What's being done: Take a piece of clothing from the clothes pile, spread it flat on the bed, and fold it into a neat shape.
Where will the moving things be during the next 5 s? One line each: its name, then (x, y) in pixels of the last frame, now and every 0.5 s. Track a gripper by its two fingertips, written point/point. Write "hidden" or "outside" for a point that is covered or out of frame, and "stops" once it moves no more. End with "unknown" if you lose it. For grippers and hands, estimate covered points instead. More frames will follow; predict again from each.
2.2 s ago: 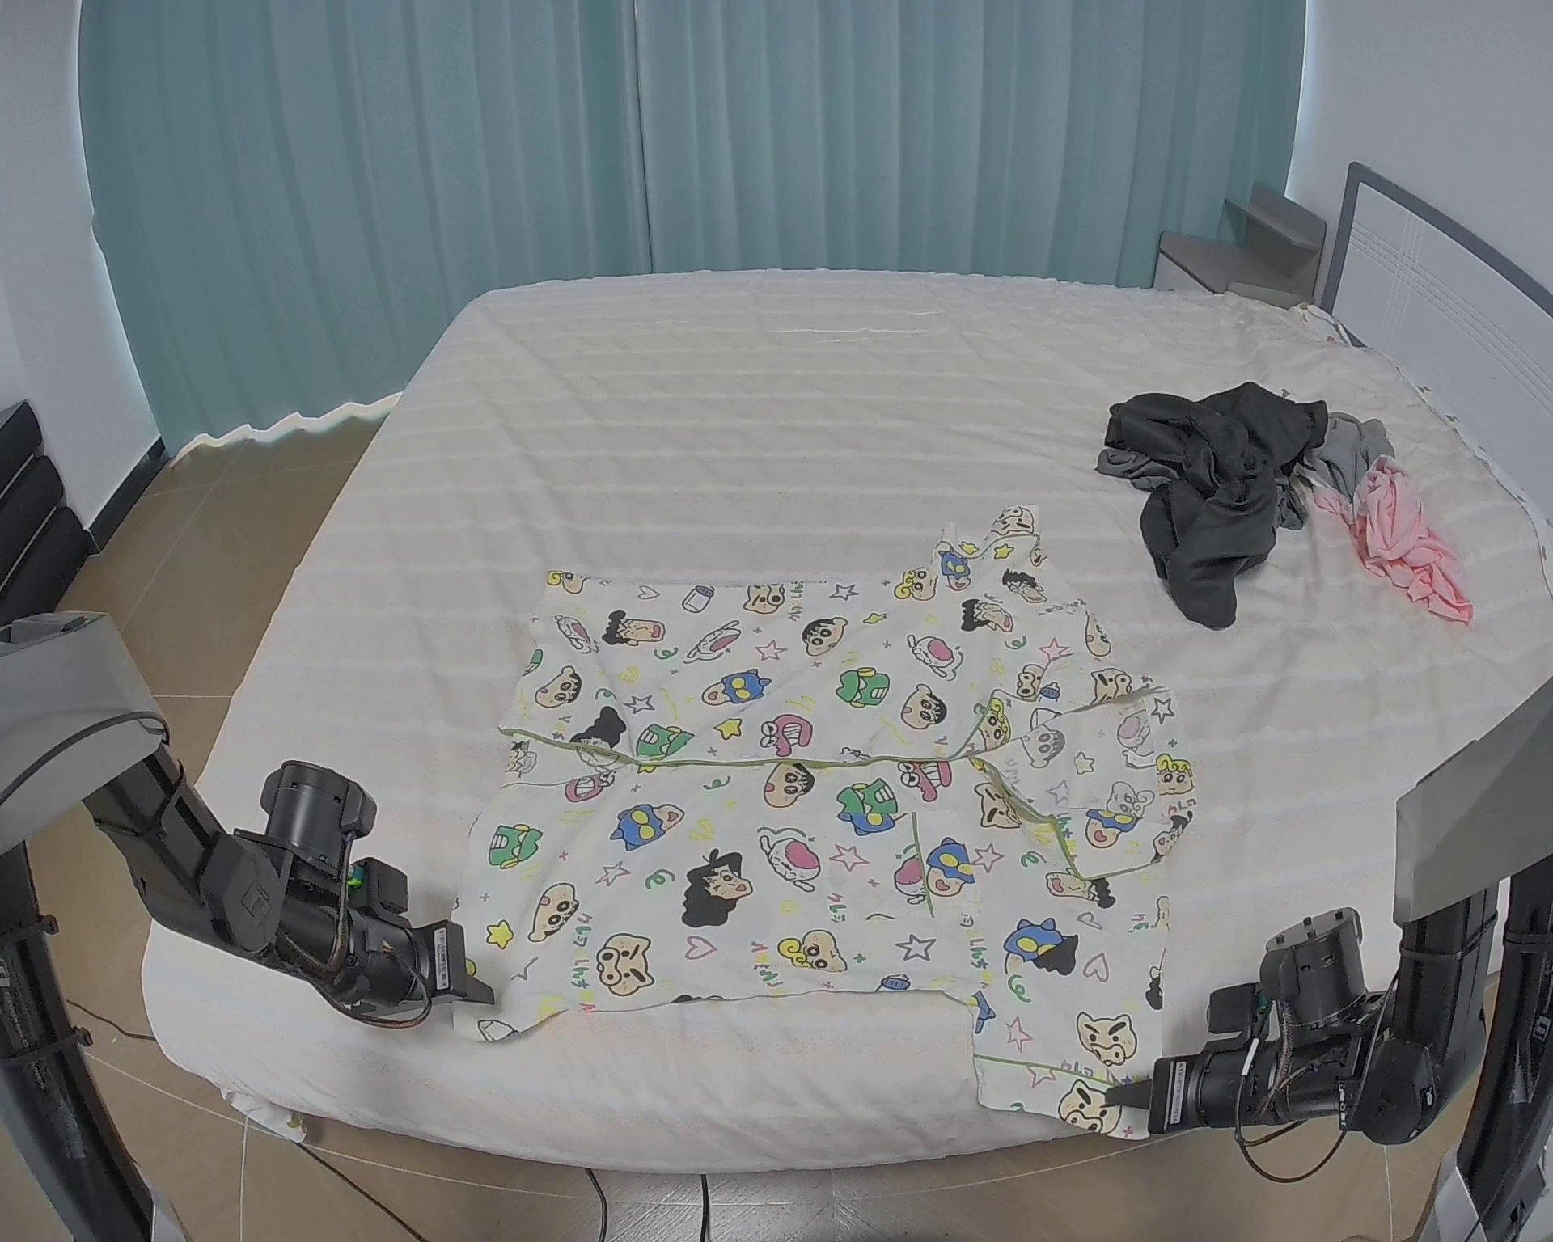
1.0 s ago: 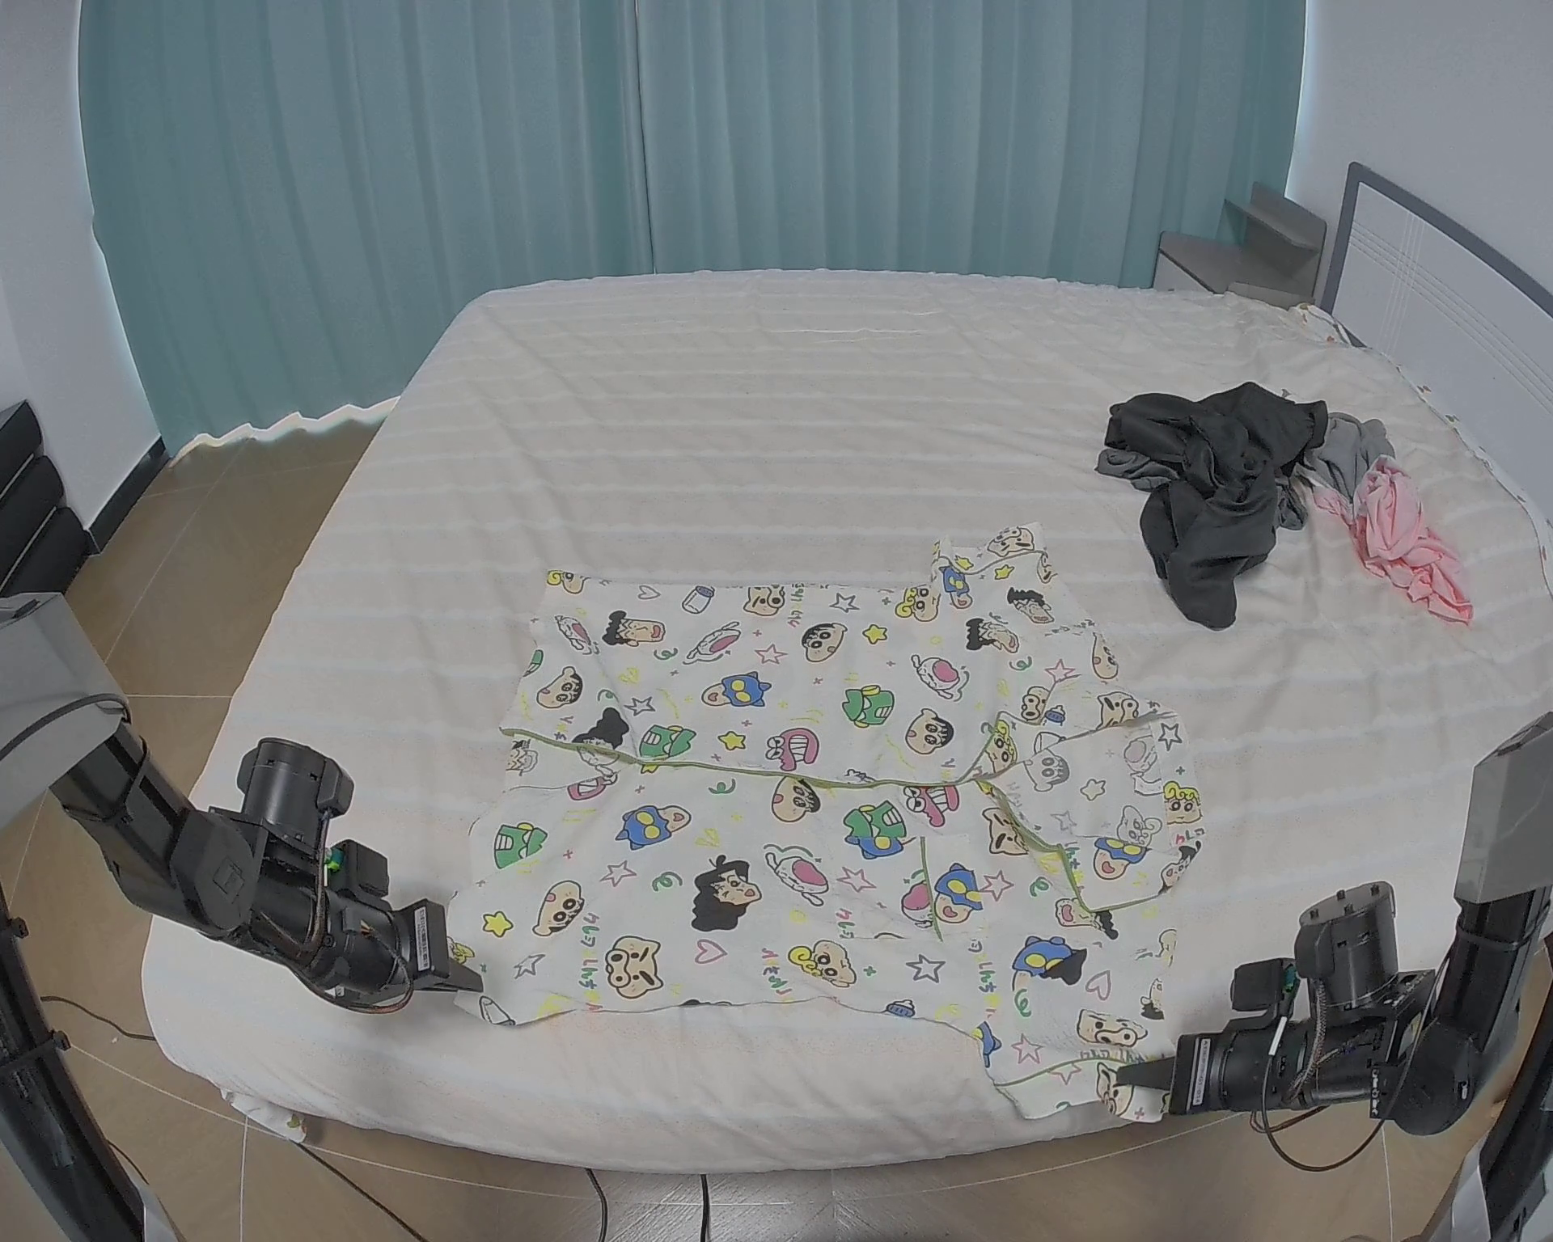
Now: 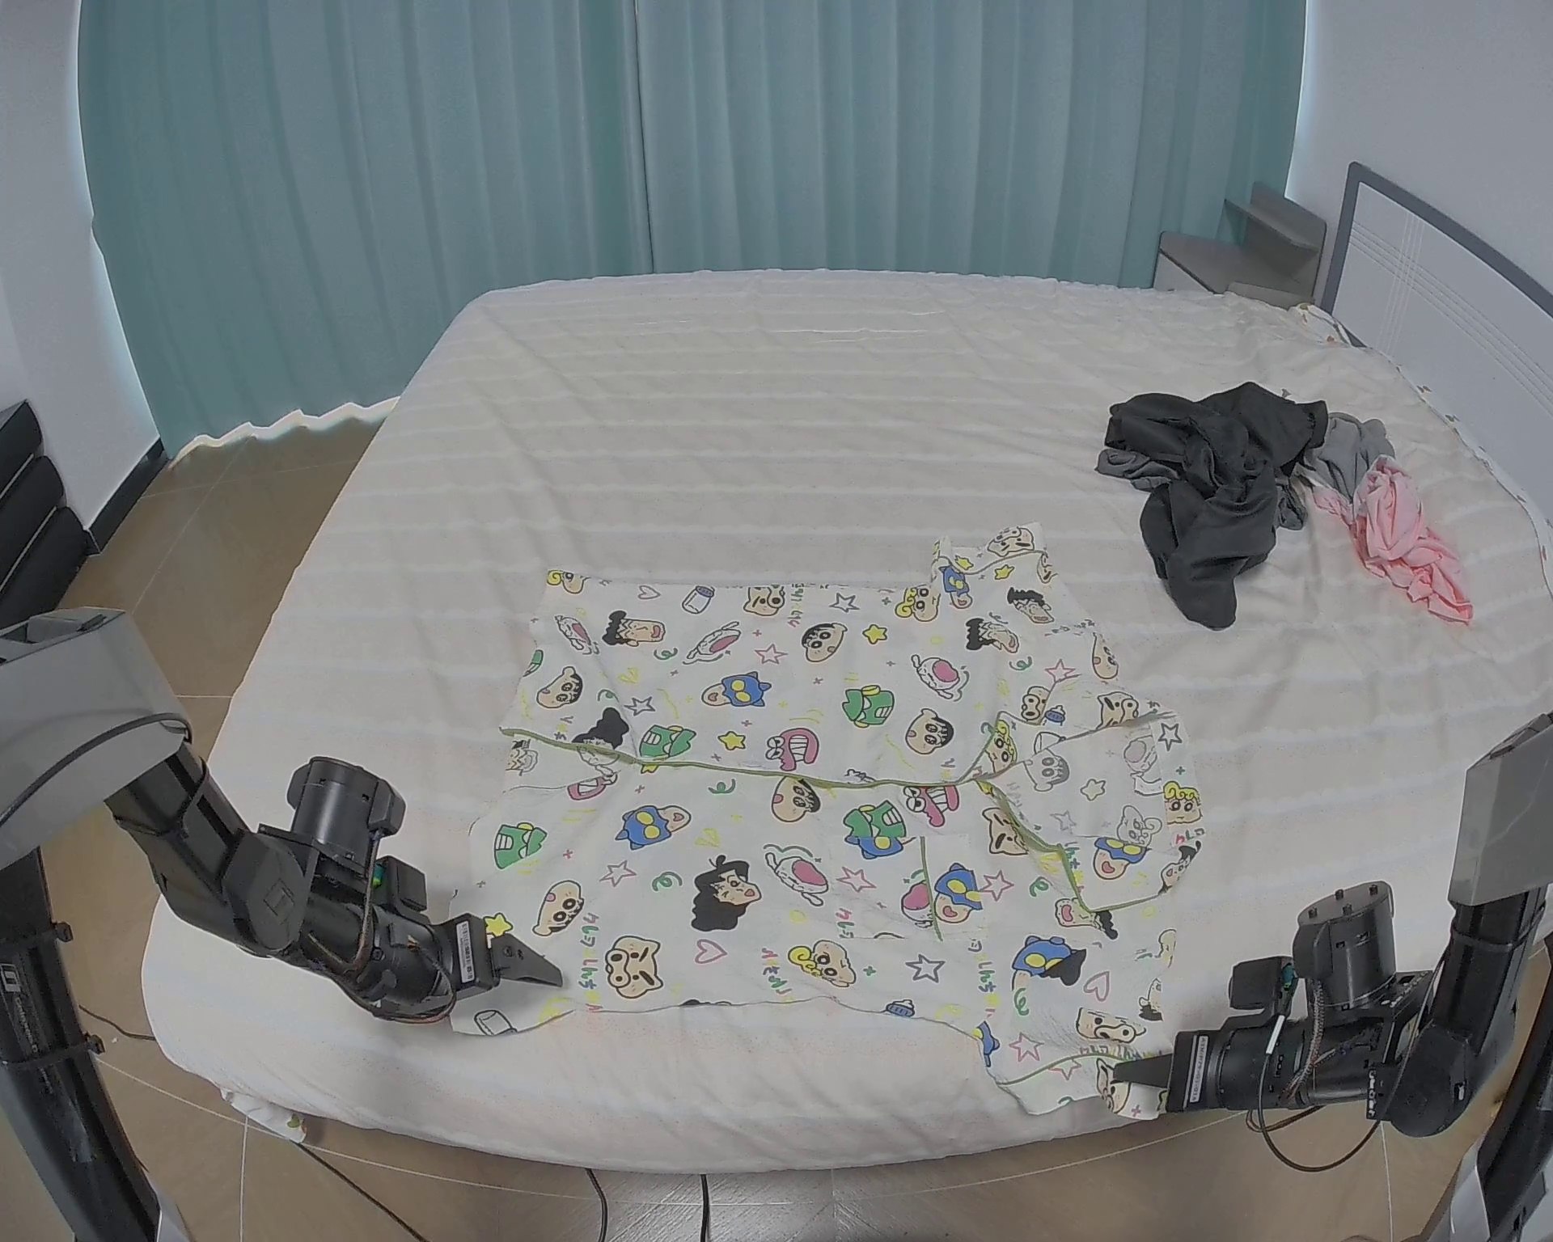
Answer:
white cartoon-print pajama shirt: (857, 813) (857, 810) (857, 787) (852, 747) (844, 731) stops
left gripper: (563, 978)/(522, 1016) (546, 972)/(532, 987) (527, 898)/(522, 907) (534, 775)/(529, 782) (559, 720)/(554, 729) (588, 679)/(564, 740) (590, 678)/(553, 761) (575, 708)/(538, 772) (560, 737)/(522, 784) (580, 730)/(541, 774) (587, 730)/(546, 774)
right gripper: (1109, 1070)/(1114, 1077) (1111, 1058)/(1116, 1065) (1123, 1002)/(1126, 1009) (1133, 888)/(1136, 895) (1115, 778)/(1117, 785) (1089, 725)/(1108, 767) (1088, 729)/(1120, 798) (1101, 755)/(1137, 829) (1114, 781)/(1155, 861) (1090, 827)/(1131, 895) (1087, 834)/(1131, 902)

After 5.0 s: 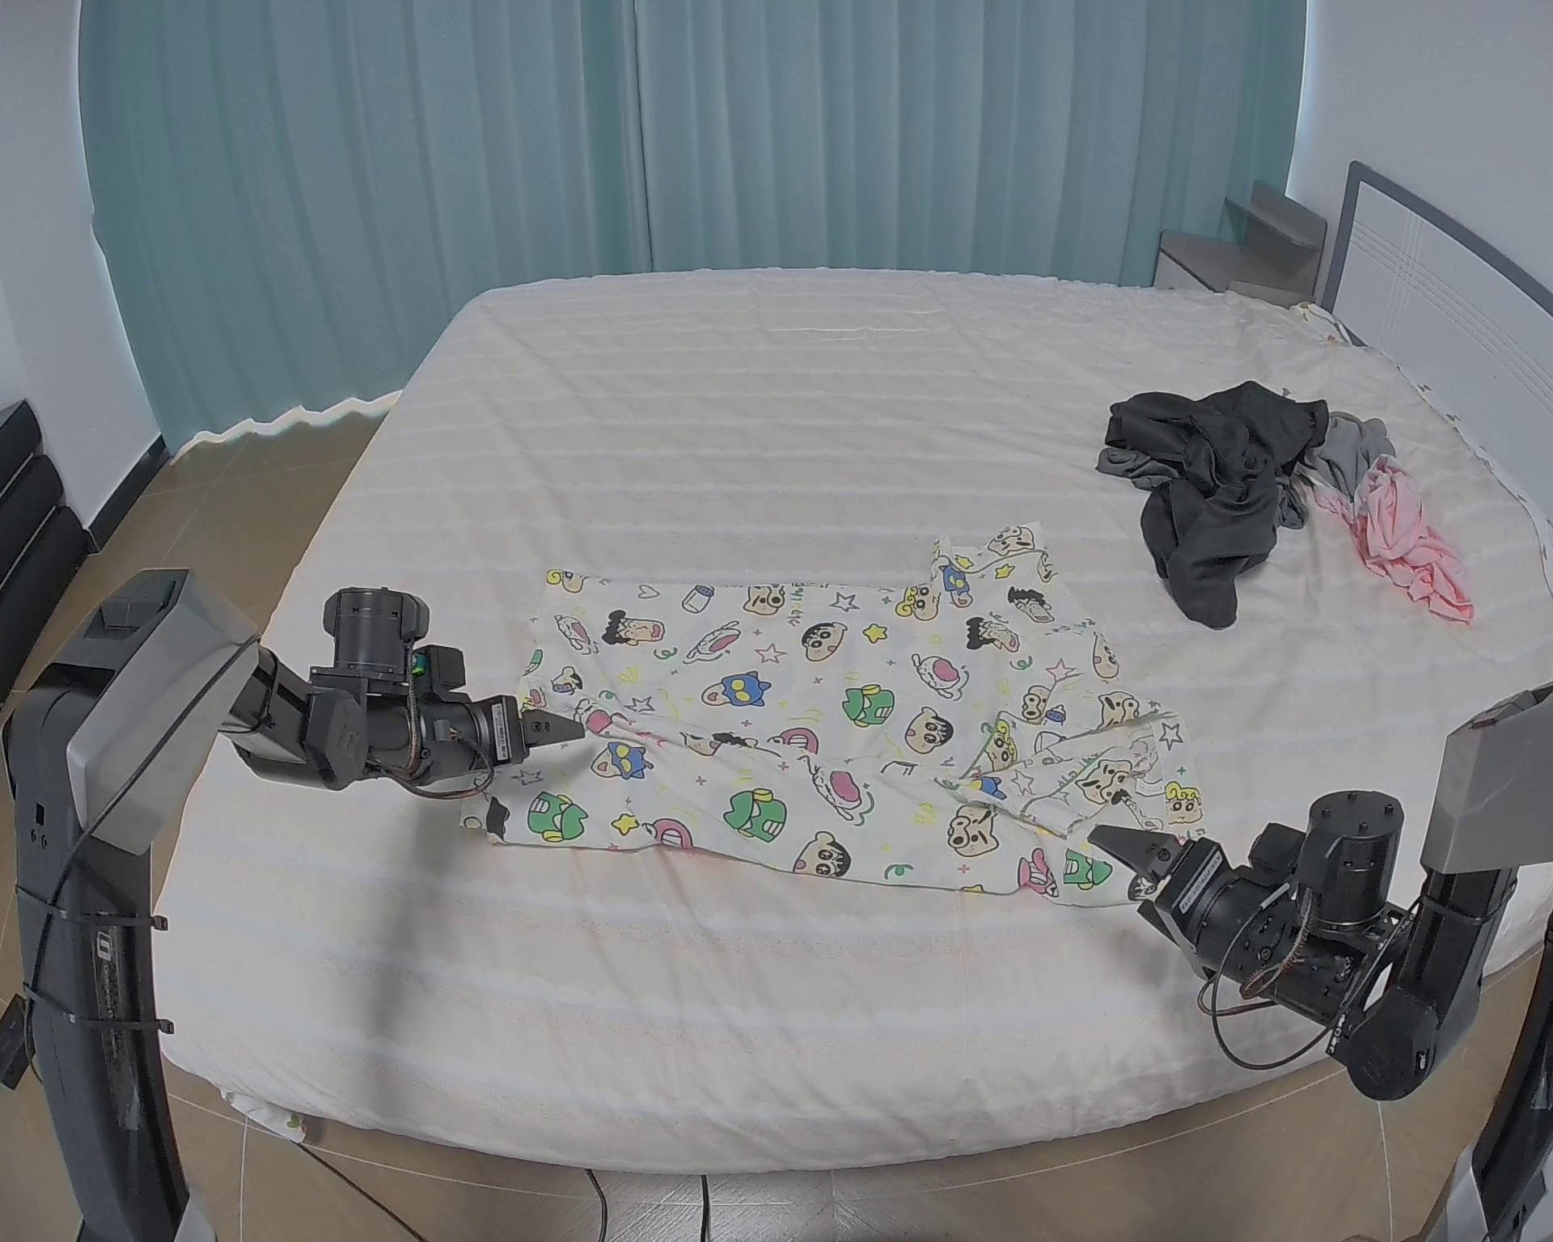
left gripper: (587, 730)/(546, 774) (581, 733)/(545, 773) (565, 743)/(544, 768) (539, 764)/(533, 774) (520, 787)/(515, 797) (510, 805)/(505, 815) (516, 790)/(477, 820) (488, 754)/(427, 833) (423, 720)/(383, 840) (404, 716)/(370, 838) (409, 721)/(374, 845)
right gripper: (1087, 834)/(1131, 902) (1086, 835)/(1130, 903) (1085, 839)/(1128, 906) (1085, 843)/(1128, 908) (1085, 846)/(1128, 911) (1085, 849)/(1128, 914) (1088, 809)/(1132, 882) (1075, 758)/(1118, 838) (1054, 749)/(1093, 824) (1053, 753)/(1090, 822) (1040, 740)/(1080, 813)

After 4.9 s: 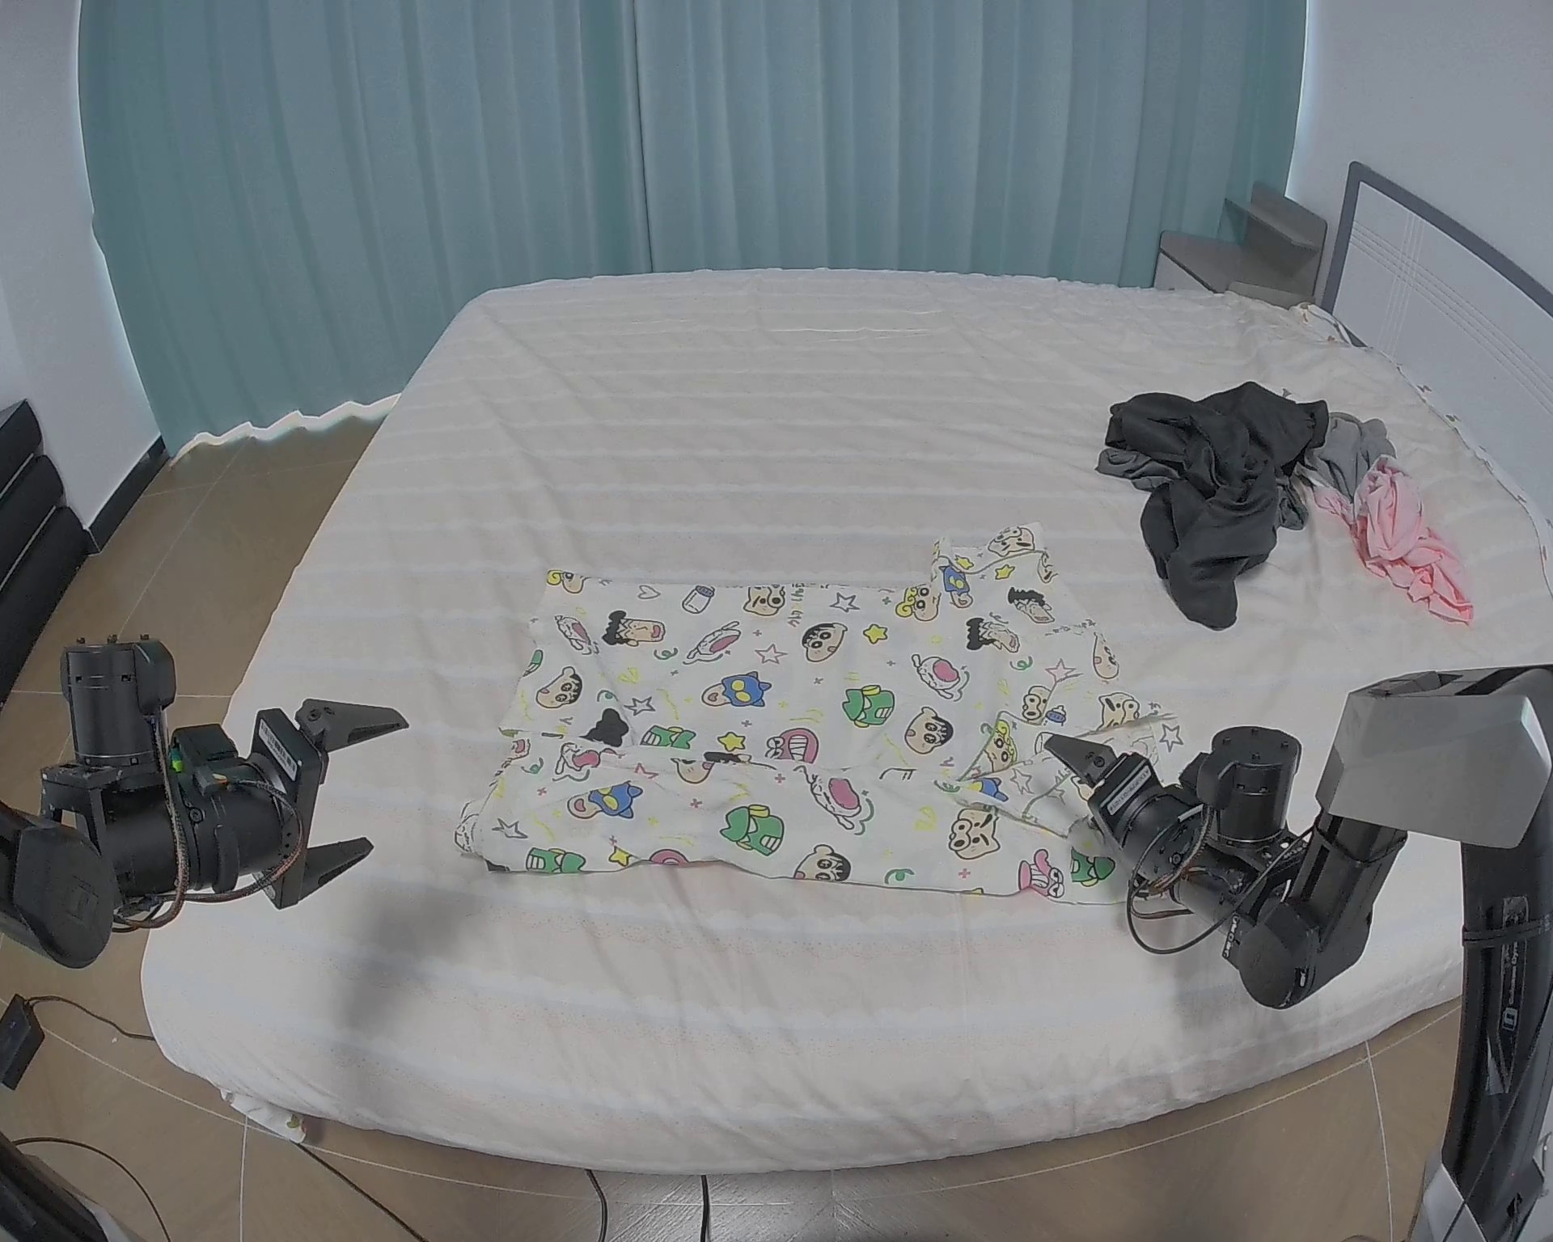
left gripper: (408, 720)/(374, 844) (416, 727)/(380, 849) (423, 734)/(386, 855) (424, 737)/(386, 856) (425, 737)/(386, 856) (425, 737)/(388, 859) (426, 739)/(389, 860) (432, 745)/(392, 864) stops
right gripper: (1043, 740)/(1082, 813) (1033, 748)/(1072, 817) (1036, 766)/(1065, 815) (1047, 781)/(1057, 796) (1056, 735)/(1060, 745) (1052, 700)/(1057, 707) (1043, 751)/(1048, 759) (1027, 832)/(1032, 841) (999, 842)/(1022, 877) (1009, 826)/(1044, 880) (1047, 817)/(1085, 875)

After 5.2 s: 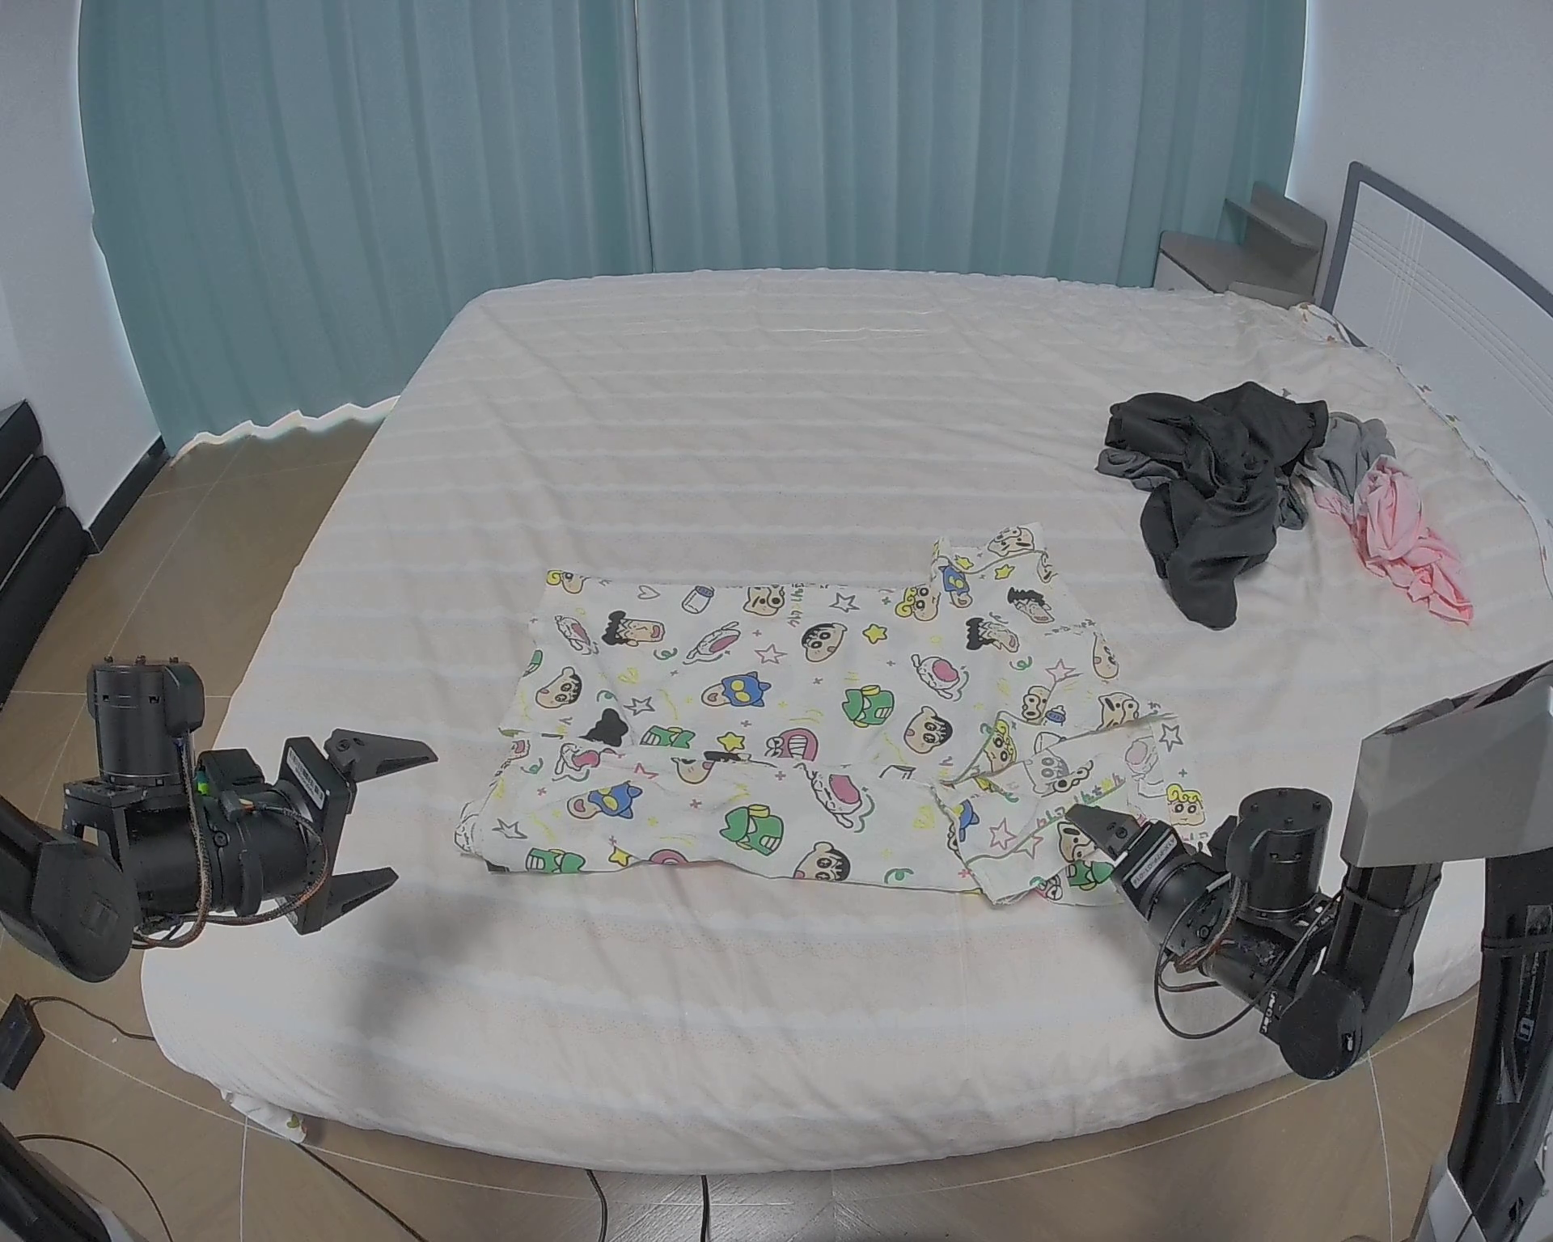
left gripper: (439, 754)/(398, 873) (440, 757)/(399, 875) (441, 760)/(400, 877) (442, 762)/(400, 878) (442, 762)/(400, 878) (442, 762)/(400, 878) (442, 762)/(401, 879) (445, 765)/(403, 881) (447, 767)/(406, 884) (458, 762)/(413, 873) (480, 743)/(425, 842)
right gripper: (1063, 813)/(1102, 873) (1068, 807)/(1099, 857) (1074, 801)/(1096, 842) (1085, 814)/(1098, 839) (1102, 857)/(1107, 865) (1086, 873)/(1103, 902) (1036, 831)/(1077, 903) (960, 791)/(1001, 858) (885, 752)/(926, 813) (848, 725)/(890, 785) (868, 718)/(911, 781)

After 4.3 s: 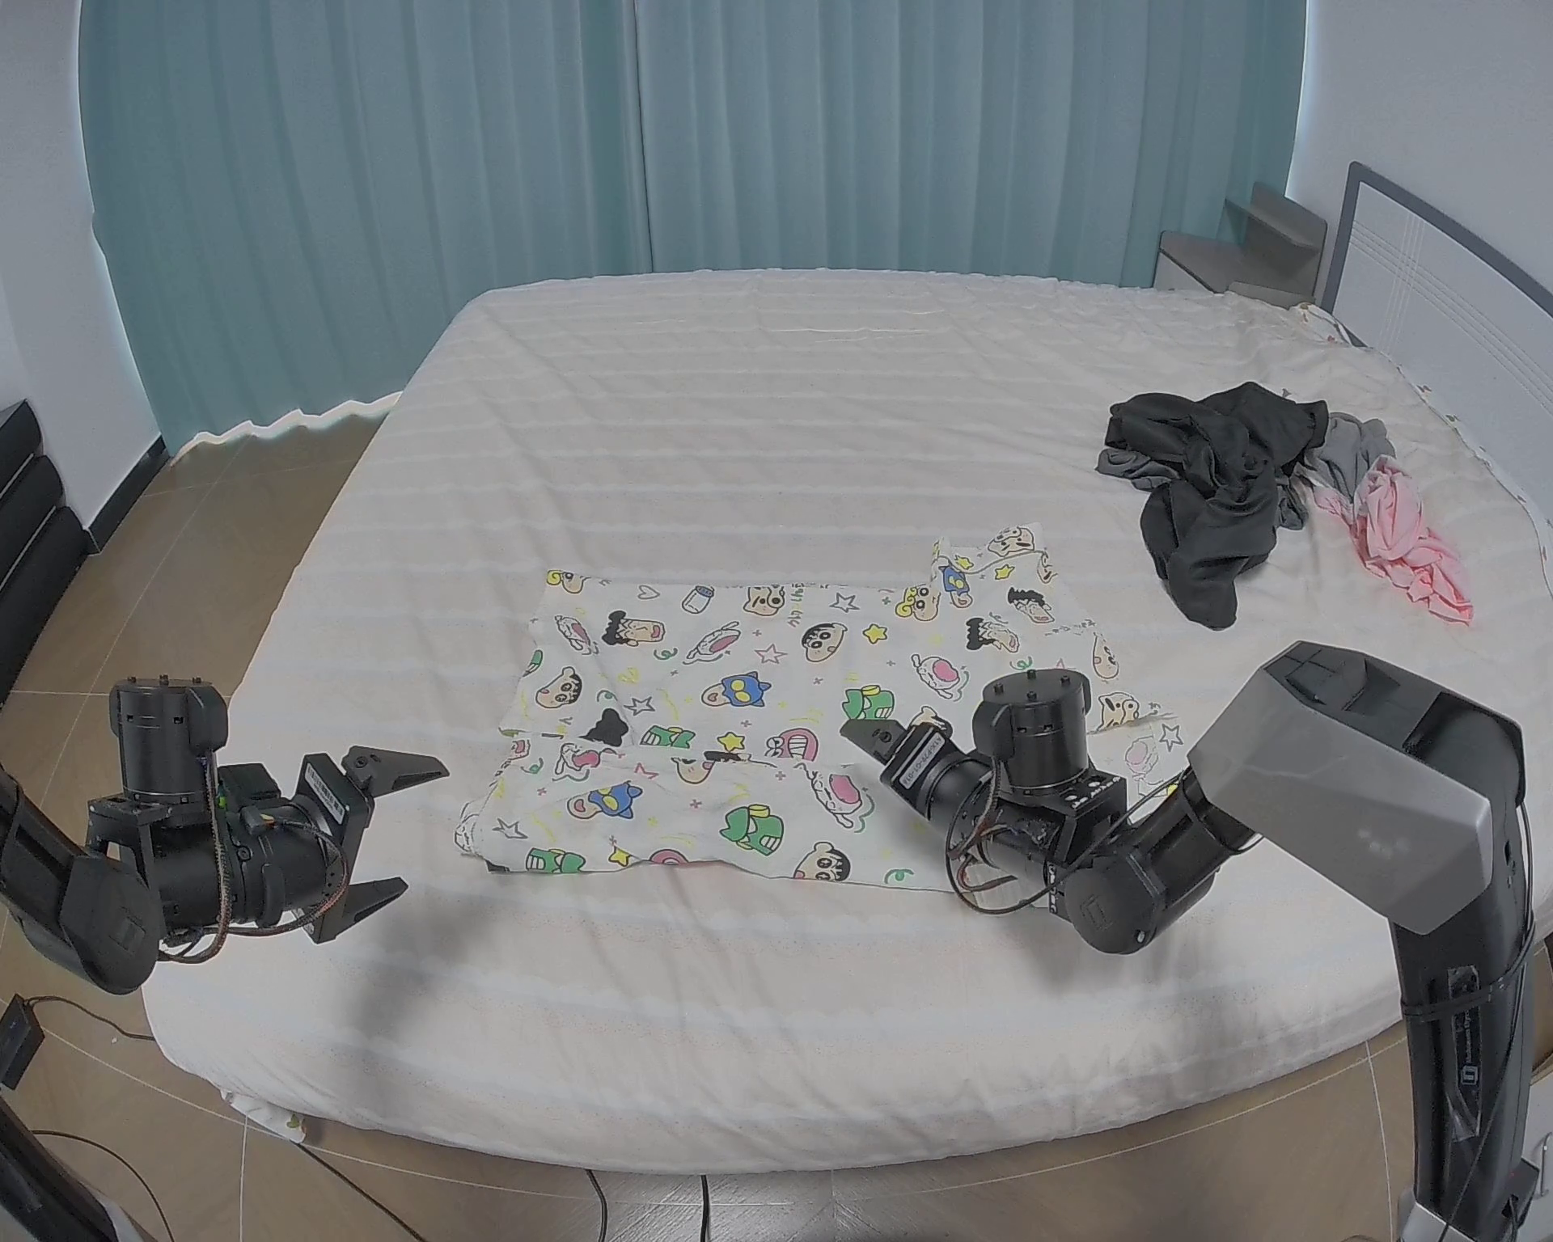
left gripper: (449, 769)/(408, 885) (471, 751)/(420, 854) (494, 733)/(432, 823) (520, 727)/(454, 798) (558, 764)/(509, 799) (578, 774)/(537, 808) (540, 785)/(531, 796) (502, 784)/(497, 794) (507, 785)/(485, 809) (536, 777)/(471, 838) (569, 772)/(488, 861)
right gripper: (840, 728)/(881, 786) (860, 721)/(902, 782) (879, 714)/(924, 779) (923, 723)/(969, 790) (1036, 791)/(1083, 852) (1053, 833)/(1093, 885) (1050, 838)/(1083, 880) (1046, 844)/(1066, 868) (1045, 851)/(1066, 875) (1042, 864)/(1079, 905) (1041, 875)/(1085, 927)

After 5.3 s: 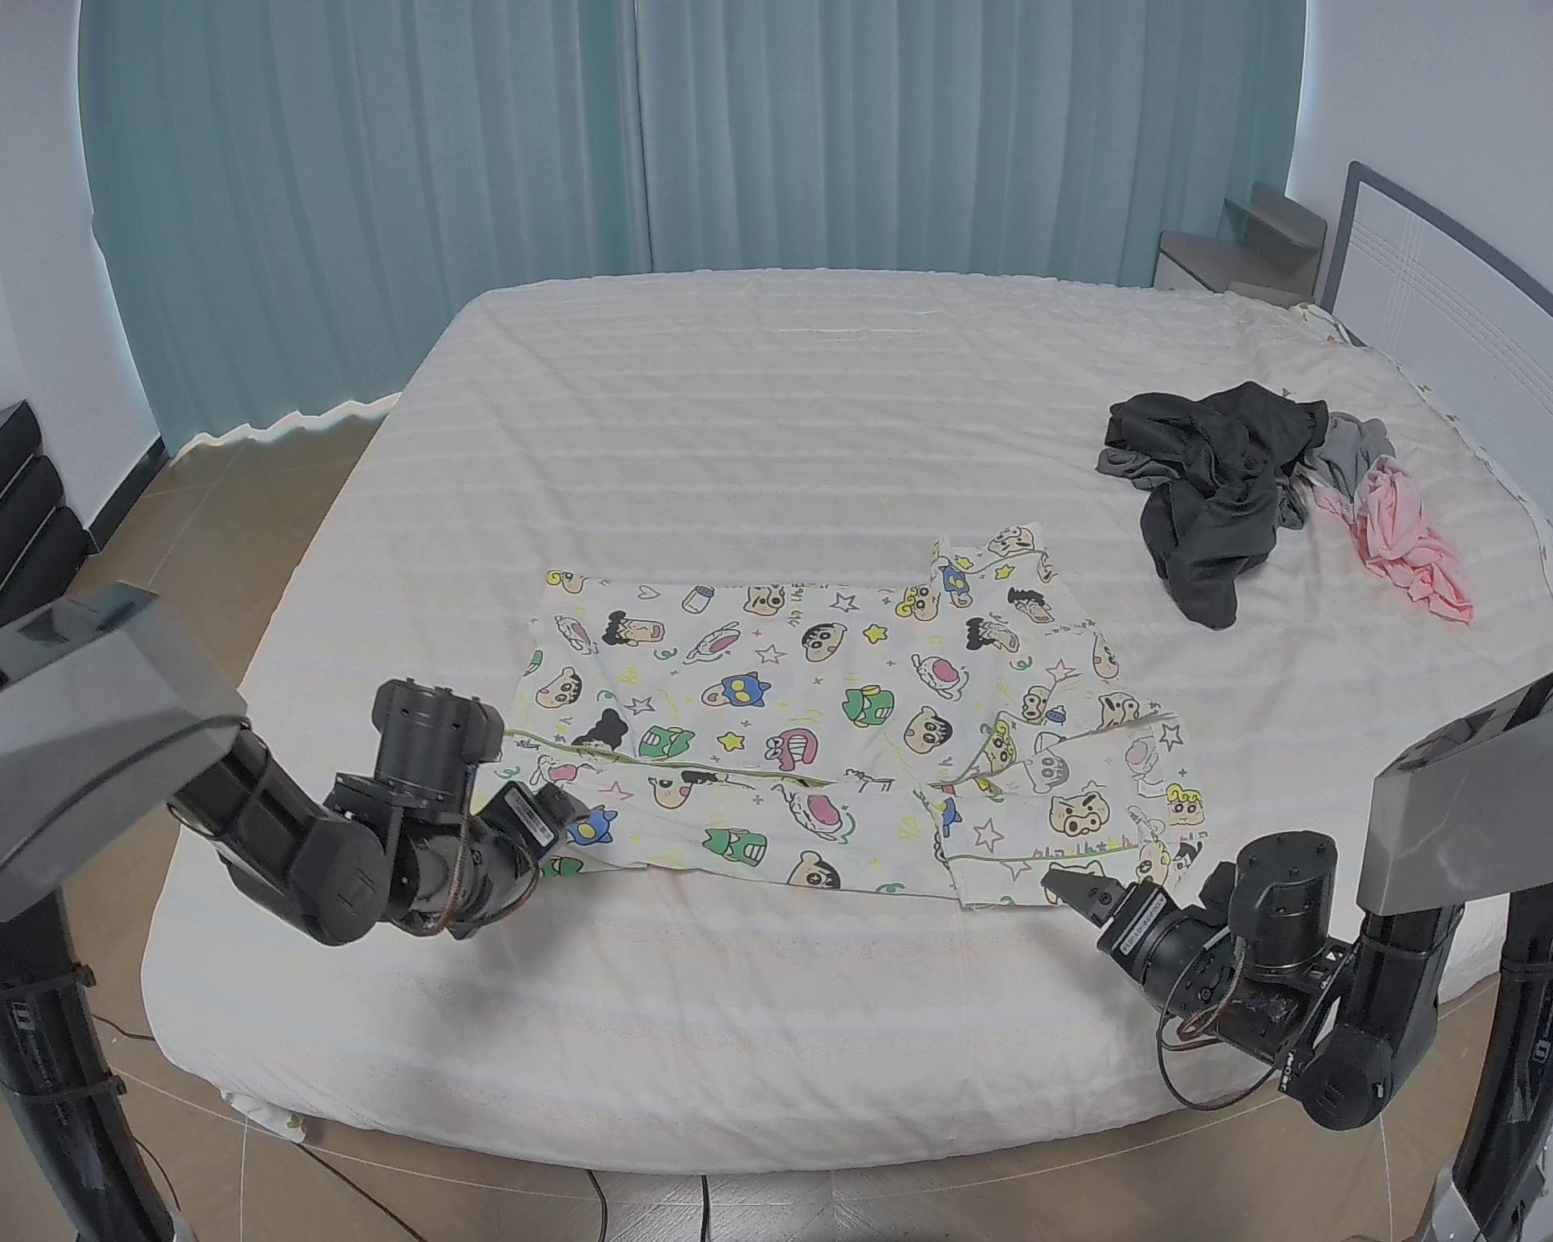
white cartoon-print pajama shirt: (835, 735) (835, 735) (835, 735) (835, 735) (835, 735) (837, 737) (841, 739) (846, 750) (852, 770) (854, 794) (854, 796)
left gripper: (590, 810)/(534, 885) (586, 805)/(547, 863) (583, 799)/(560, 841) (577, 806)/(565, 825) (575, 808)/(565, 822) (572, 820)/(563, 833) (567, 836)/(559, 846) (566, 857)/(559, 867) (567, 888)/(560, 897) (566, 918)/(551, 934) (569, 874)/(517, 920)
right gripper: (1041, 878)/(1085, 931) (1043, 868)/(1084, 926) (1045, 858)/(1083, 920) (1050, 850)/(1084, 912) (1057, 830)/(1083, 883) (1078, 842)/(1096, 877) (1104, 864)/(1112, 880) (1125, 878)/(1130, 887) (1141, 894)/(1146, 903) (1145, 924)/(1152, 937) (1157, 911)/(1173, 942)

